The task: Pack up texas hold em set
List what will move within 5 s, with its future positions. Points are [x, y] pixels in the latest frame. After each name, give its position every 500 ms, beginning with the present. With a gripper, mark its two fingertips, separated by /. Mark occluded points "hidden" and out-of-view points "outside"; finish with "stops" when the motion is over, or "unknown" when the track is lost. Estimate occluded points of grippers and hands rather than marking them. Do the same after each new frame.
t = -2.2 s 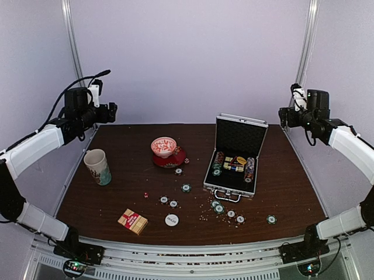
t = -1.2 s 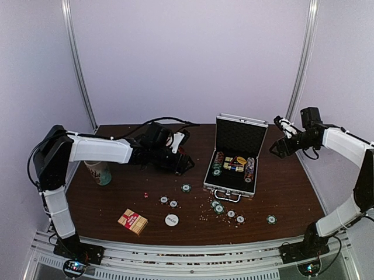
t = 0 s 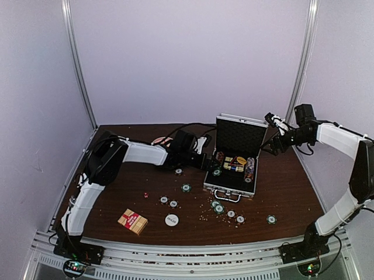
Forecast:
red and yellow card box: [133, 222] [133, 222] [133, 222] [133, 222] [133, 222] [135, 220] [152, 212] [160, 211] [167, 209] stops
dark poker chip: [164, 199] [164, 199] [164, 199] [164, 199] [164, 199] [164, 199] [164, 199] [167, 197] [171, 195] [171, 195] hidden
robot's left gripper: [209, 163]/[220, 166] [213, 164]/[223, 166] [198, 145]/[214, 150] [146, 182]/[168, 187] [118, 215]/[143, 210] [121, 225]/[145, 220] [142, 212]/[164, 212] [158, 215]/[178, 221] [151, 176]/[174, 186] [131, 132]/[153, 139] [107, 116]/[130, 120]
robot's right gripper: [261, 148]/[270, 139] [261, 148]/[270, 139] [264, 154]/[275, 143] [263, 163]/[274, 154] [261, 163]/[271, 153] [259, 165]/[268, 154] [257, 166]/[266, 155] [255, 169]/[264, 158] [235, 170]/[241, 154] [185, 203]/[190, 186] [158, 208]/[170, 190]

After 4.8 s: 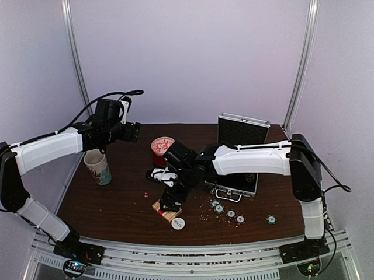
red and yellow card box: [167, 209] [167, 209] [167, 209] [167, 209] [168, 209] [165, 208] [191, 191] [226, 170] [237, 170] [237, 174] [236, 177]
robot's left gripper: [117, 123]/[139, 129] [107, 117]/[130, 120] [108, 118]/[130, 121] [107, 118]/[130, 121] [108, 118]/[130, 121] [107, 118]/[129, 121] [107, 119]/[129, 123] stops
robot's right gripper: [162, 210]/[171, 191] [156, 208]/[171, 190] [159, 211]/[172, 194] [160, 213]/[173, 196] [162, 216]/[174, 200] [161, 216]/[169, 202] [191, 197]/[194, 183] [226, 176]/[229, 164] [236, 174]/[238, 162] [236, 182]/[237, 170] [235, 183]/[235, 171]

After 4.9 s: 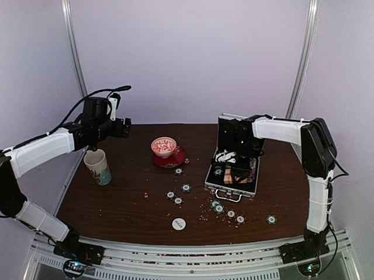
robot's right gripper: [235, 183]/[236, 171] [233, 186]/[233, 171] [233, 184]/[234, 171] [241, 174]/[242, 171] [245, 178]/[245, 178] [242, 182]/[242, 182] [228, 173]/[231, 165] [216, 174]/[219, 158] [217, 177]/[219, 159] [217, 174]/[219, 156] [216, 165]/[219, 147]

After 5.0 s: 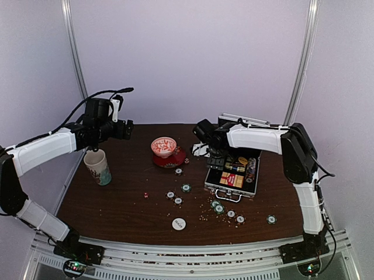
green poker chip: [219, 209] [219, 209] [219, 209] [219, 209] [219, 209] [219, 209] [219, 209] [219, 209] [229, 200] [268, 210] [270, 216]
robot's left gripper: [111, 122]/[132, 126] [111, 122]/[132, 126] [119, 124]/[138, 128] [162, 158]/[174, 168] [165, 164]/[176, 175] [161, 165]/[173, 177] stops
robot's right gripper: [216, 165]/[220, 147] [215, 165]/[218, 148] [217, 175]/[220, 157] [231, 199]/[233, 188] [232, 202]/[233, 191] [223, 213]/[222, 198] [219, 215]/[218, 201] [218, 213]/[218, 204] [227, 204]/[227, 195] [272, 216]/[271, 206] [274, 220]/[272, 210]

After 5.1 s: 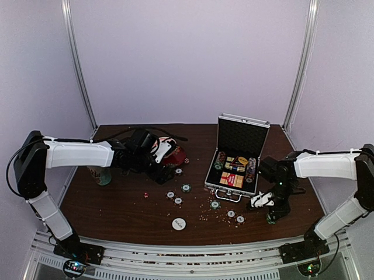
green poker chip: [271, 218] [271, 218] [271, 218] [271, 218] [271, 219] [271, 219] [271, 219] [271, 219] [271, 219] [271, 219] [264, 208]
green poker chip: [271, 219] [271, 219] [271, 219] [271, 219] [271, 219] [271, 219] [271, 219] [271, 219] [271, 219] [271, 219] [264, 209]

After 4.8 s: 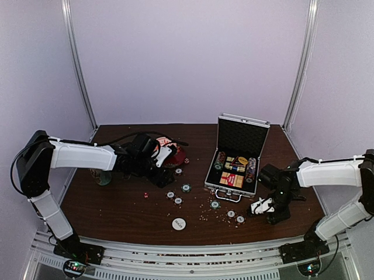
green poker chip: [271, 218] [255, 196] hidden hidden hidden hidden hidden hidden hidden hidden hidden
green poker chip: [271, 219] [255, 197] hidden hidden hidden hidden hidden hidden hidden hidden hidden
robot's left gripper: [161, 170]/[173, 180] [161, 170]/[173, 180] [157, 166]/[171, 177] [151, 162]/[165, 172] stops
robot's right gripper: [273, 223]/[271, 215] [263, 213]/[262, 204] [230, 180]/[231, 172] [211, 174]/[214, 165] [214, 173]/[216, 164] [215, 169]/[221, 154] [208, 177]/[218, 157] [210, 178]/[219, 160] [211, 179]/[221, 161] [215, 173]/[225, 156] [218, 171]/[228, 154]

